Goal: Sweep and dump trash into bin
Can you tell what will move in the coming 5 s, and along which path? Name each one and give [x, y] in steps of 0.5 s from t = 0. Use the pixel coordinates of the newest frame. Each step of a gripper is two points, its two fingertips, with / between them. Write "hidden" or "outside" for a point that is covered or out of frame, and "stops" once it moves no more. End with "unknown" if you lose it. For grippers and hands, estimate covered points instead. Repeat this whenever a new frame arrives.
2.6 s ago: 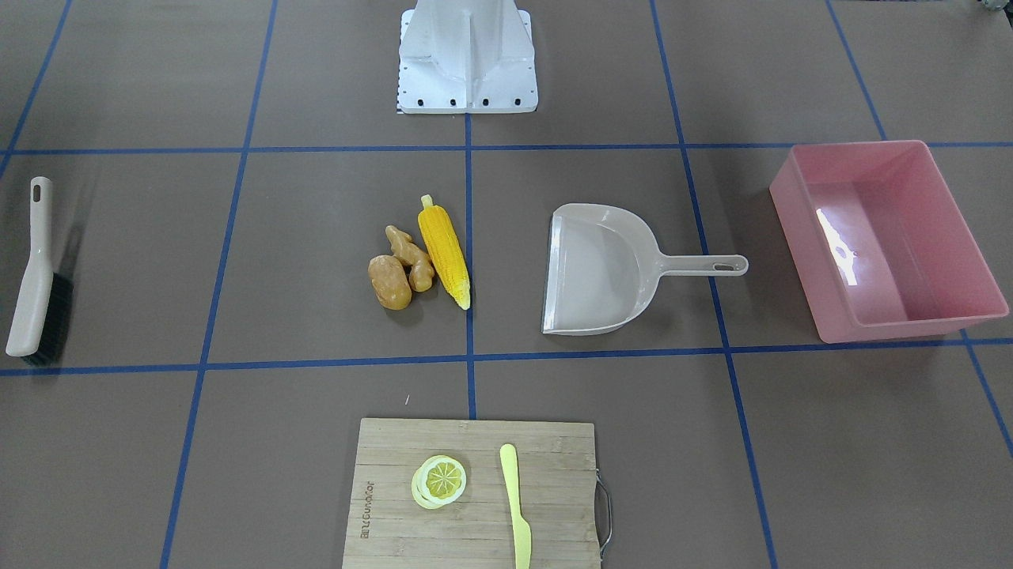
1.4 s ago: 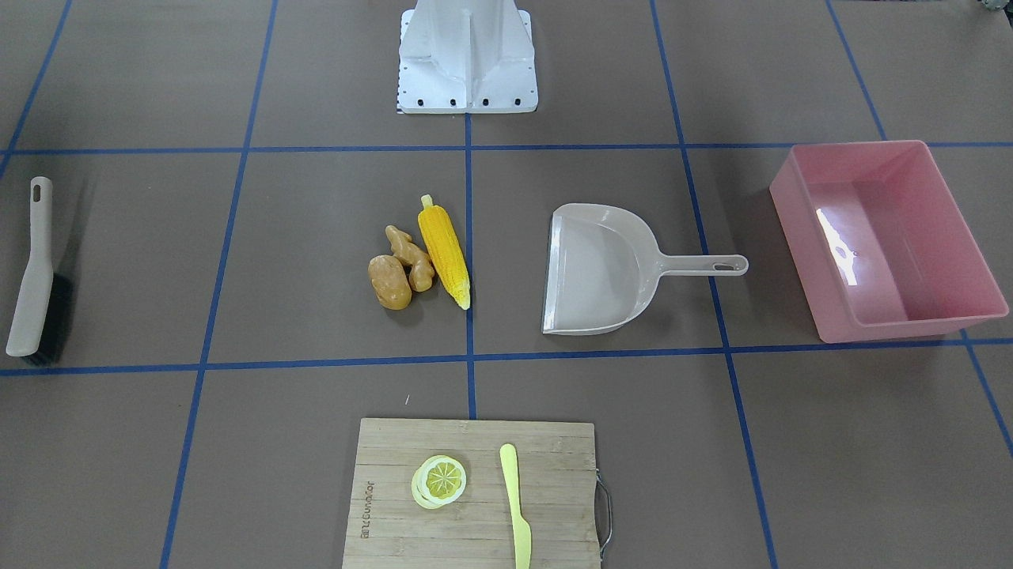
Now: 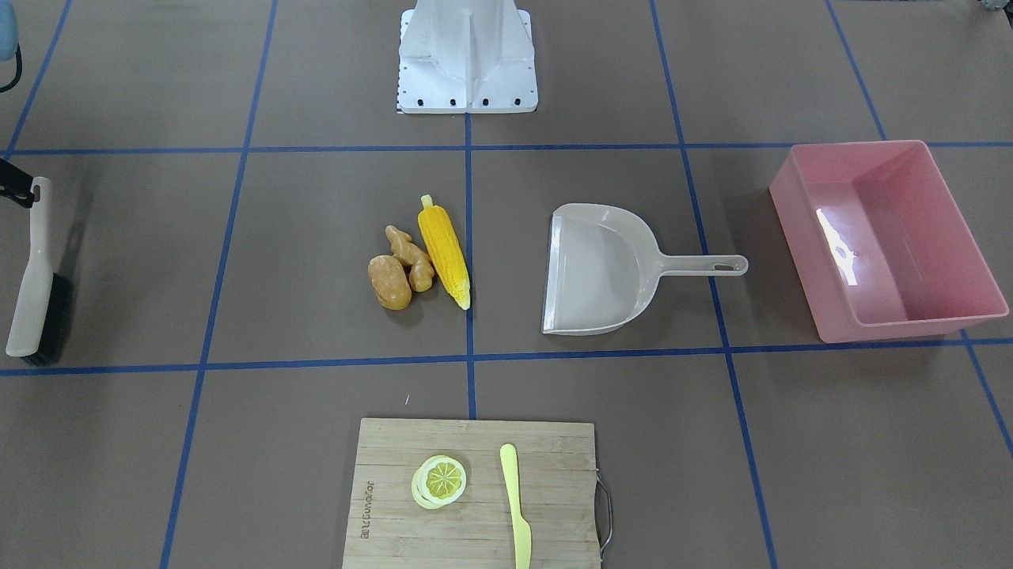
white hand brush with black bristles: [38, 284] [38, 284] [38, 284] [38, 284] [34, 285] [28, 287] [26, 287] [34, 282] [56, 278] [106, 284] [142, 291]
pale grey dustpan: [611, 269] [611, 269] [611, 269] [611, 269] [611, 269] [611, 269] [611, 269] [611, 269] [611, 269] [612, 285] [601, 289]
robot's left gripper: outside outside/[991, 229] [980, 254]/[905, 226] [878, 274]/[810, 236] [776, 280]/[730, 234] [739, 292]/[710, 242] [722, 290]/[700, 239] [704, 289]/[686, 239] [701, 297]/[684, 249] [693, 291]/[684, 263] [688, 283]/[683, 265]
robot's right gripper: [36, 207]/outside [30, 191]/outside [67, 217]/[9, 210] [88, 215]/[31, 209] [80, 203]/[24, 200] [63, 203]/[45, 203] [50, 206]/[31, 207] [48, 200]/[30, 201] [61, 195]/[42, 198] [98, 195]/[79, 200] [151, 209]/[134, 216]

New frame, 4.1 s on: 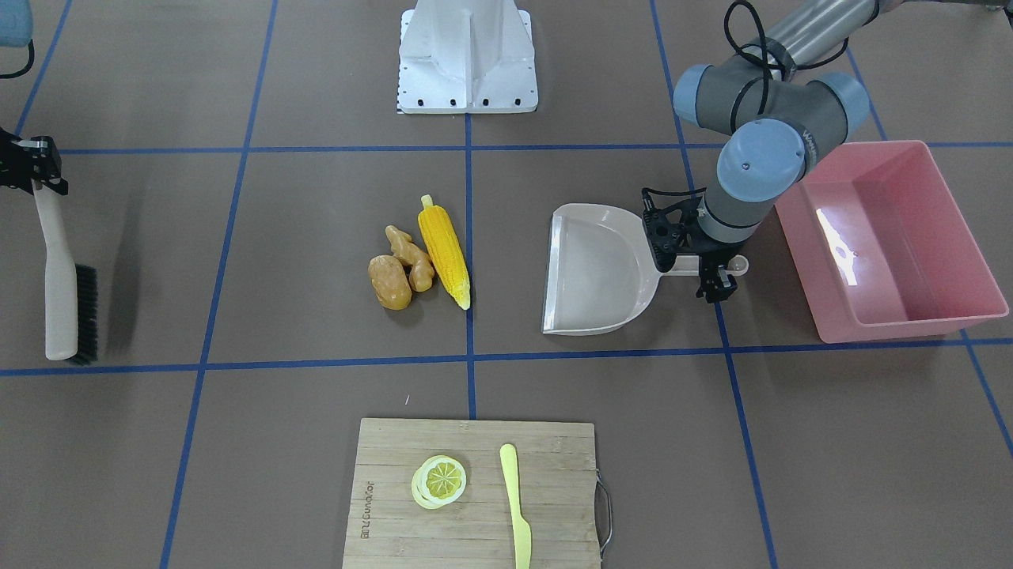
white hand brush with black bristles: [62, 277] [121, 287] [147, 292] [170, 297] [177, 296] [181, 293] [182, 284] [190, 275] [237, 259] [284, 243] [317, 232]
pale grey dustpan: [611, 269] [612, 290] [597, 288] [580, 283] [563, 275] [549, 267] [537, 259] [527, 251] stops
robot's left gripper: [699, 298]/[684, 252] [692, 290]/[683, 263] [686, 283]/[681, 265] [663, 284]/[659, 264] [646, 282]/[642, 263] [623, 268]/[621, 249] [606, 258]/[604, 240] stops
robot's right gripper: [68, 192]/[50, 196] [113, 200]/[95, 206] [157, 211]/[140, 218] [159, 211]/[142, 219] [161, 213]/[143, 221] [168, 209]/[151, 217] [170, 191]/[153, 198] [186, 176]/[169, 183] [242, 153]/[226, 160] [285, 152]/[272, 159] [322, 150]/[311, 157]

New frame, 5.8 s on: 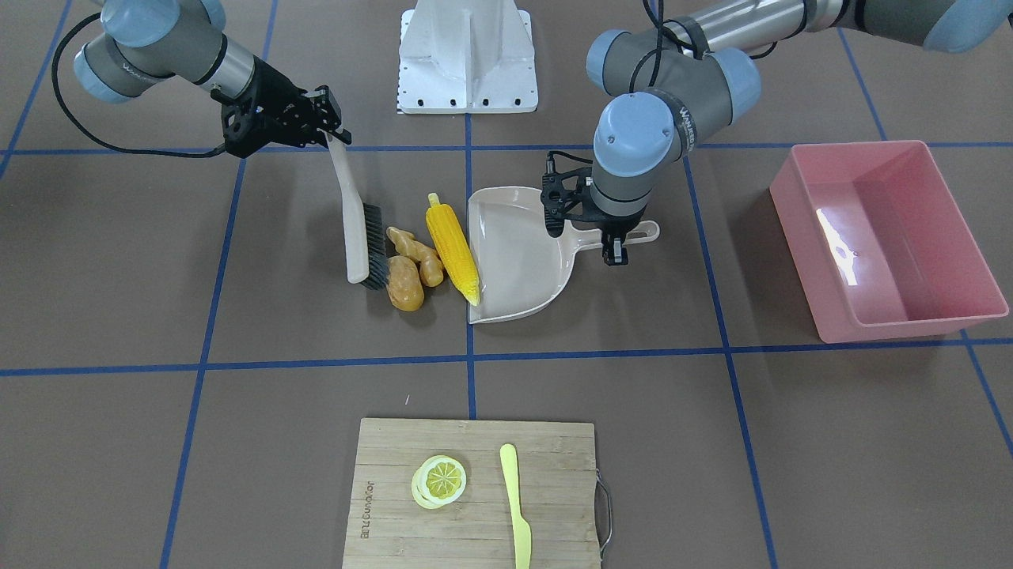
white hand brush with black bristles: [356, 221] [385, 210] [415, 199] [456, 199] [435, 218] [412, 238] [391, 253] [378, 253] [364, 253] [390, 243] [428, 231]
yellow corn cob: [453, 250] [464, 244] [478, 238] [517, 232] [519, 235] stops
tan ginger root: [418, 256] [435, 255] [455, 255] [505, 264] stops
brown potato: [404, 283] [411, 285] [418, 286] [418, 286] [418, 286] [418, 286] [418, 286] [418, 286] [418, 286] [443, 289] [476, 292]
robot's right gripper: [354, 142]/[342, 149] [376, 135]/[365, 142] [408, 124]/[397, 132] [447, 121]/[435, 128] [477, 116]/[464, 123] [455, 127]/[441, 134] [380, 165]/[365, 172] [342, 182]/[327, 188] [368, 167]/[354, 172] [412, 152]/[398, 158] [449, 147]/[435, 152]

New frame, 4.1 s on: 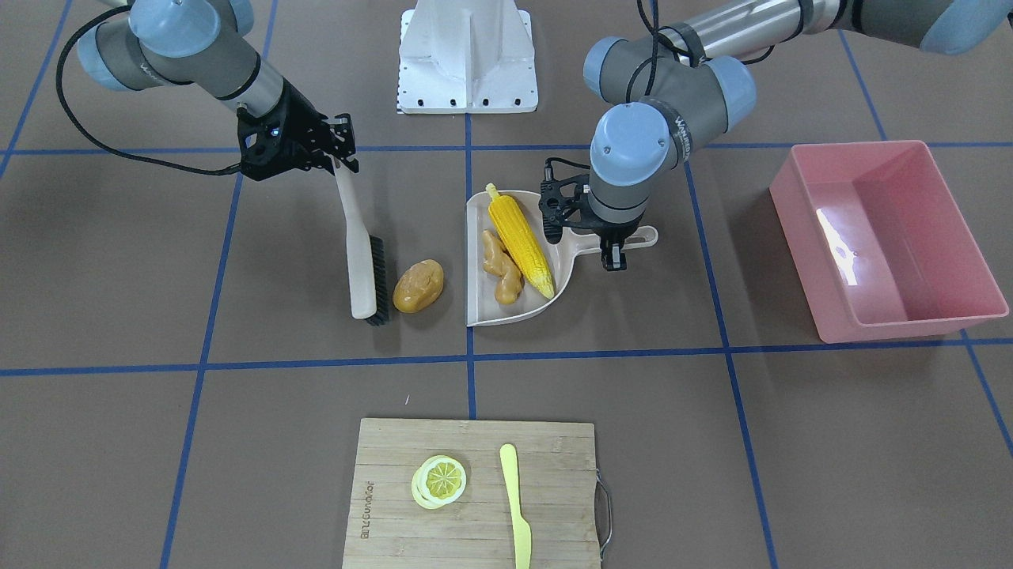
white hand brush with black bristles: [361, 253] [399, 240] [437, 228] [458, 220] [429, 228] [378, 241] [224, 275] [154, 299] [147, 303] [151, 296] [153, 291]
pale grey dustpan: [527, 256] [528, 257] [528, 257] [528, 258] [527, 261] [526, 264] [504, 278] [500, 290] [597, 301] [759, 313] [845, 279]
yellow corn cob: [521, 242] [521, 241] [522, 240] [521, 240] [516, 243] [512, 246] [488, 259] [480, 268] [563, 275] [705, 282] [790, 250]
tan ginger root: [502, 269] [503, 268] [504, 268] [504, 269] [499, 277] [495, 281] [468, 297] [459, 308] [558, 320] [728, 335] [821, 301]
brown potato: [418, 286] [451, 290] [485, 293] [510, 297] [510, 300] [509, 303] [491, 318] [495, 331] [608, 340] [793, 348] [888, 310]
robot's left gripper: [603, 262]/[601, 243] [604, 262]/[602, 244] [604, 263]/[602, 244] [605, 263]/[603, 244] [606, 264]/[603, 246] [600, 266]/[597, 247] [586, 274]/[580, 255] [574, 278]/[566, 259] [666, 286]/[652, 266] [830, 278]/[807, 259] [914, 226]/[891, 210]
robot's right gripper: [379, 161]/[365, 167] [422, 152]/[408, 157] [455, 145]/[441, 150] [466, 140]/[452, 145] [442, 140]/[426, 144] [336, 160]/[318, 164] [224, 183]/[205, 184] [184, 215]/[165, 214] [169, 223]/[151, 223] [168, 217]/[151, 217] [182, 213]/[143, 214]

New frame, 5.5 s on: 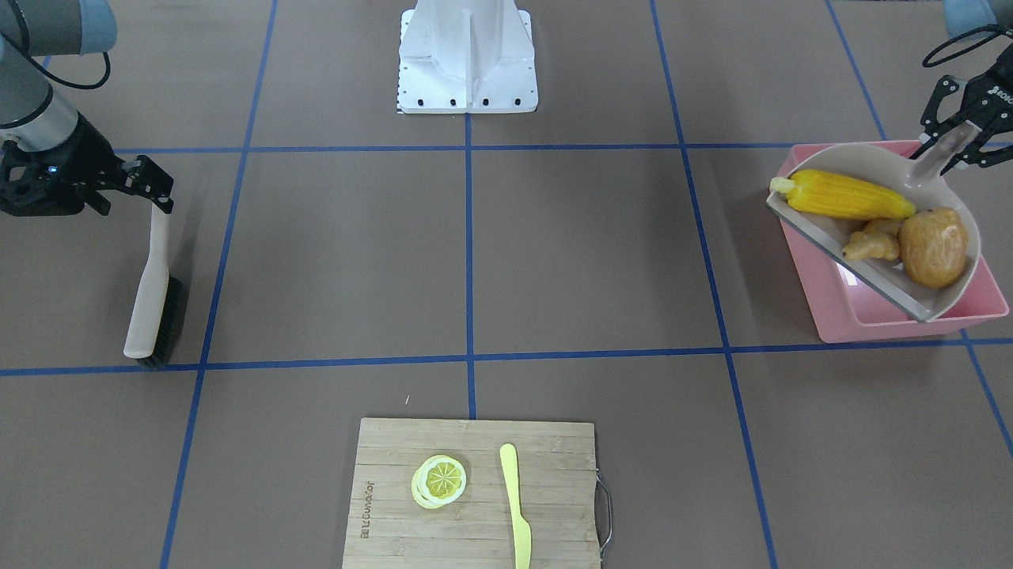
pale grey dustpan: [890, 220] [914, 153] [932, 151] [944, 157] [952, 162] [953, 157] [956, 150] [965, 138] [974, 125] [986, 134] [999, 151]
yellow corn cob: [844, 196] [875, 133] [894, 134] [908, 143] [919, 151] [925, 147] [922, 149] [893, 169] [864, 189] [853, 194] [849, 194]
tan ginger root: [874, 242] [903, 171] [924, 170] [941, 176] [951, 181] [948, 179] [937, 183] [897, 208] [857, 233] [843, 236] [838, 232]
brown potato: [934, 247] [955, 177] [974, 173] [988, 177] [995, 181] [995, 176] [986, 184] [951, 235] [916, 286] [907, 299] [907, 299]
robot's left gripper: [931, 160]/[912, 145] [953, 120]/[935, 106] [966, 113]/[948, 100] [984, 116]/[964, 106] [992, 115]/[973, 105] [1011, 100]/[991, 91] outside/[1006, 68] outside outside outside outside
robot's right gripper: [155, 219]/[95, 222] [16, 265]/outside outside outside outside outside outside outside outside outside outside

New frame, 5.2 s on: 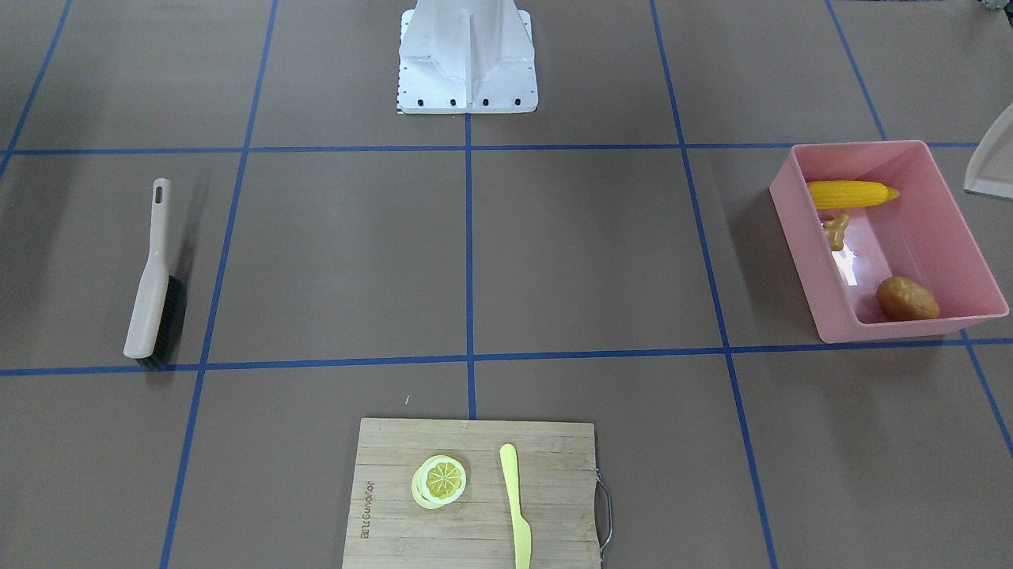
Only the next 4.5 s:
pale grey dustpan: [1005, 158] [998, 201] [886, 221] [763, 238] [651, 243] [560, 230] [551, 218] [542, 206] [533, 194] [533, 193]
robot's left gripper: outside outside [1006, 175]/[980, 160] [857, 214]/[842, 195] [731, 241]/[724, 222] [634, 235]/[631, 216] [627, 228]/[623, 209] [606, 208]/[602, 191] [603, 198]/[600, 181] [603, 197]/[600, 180]

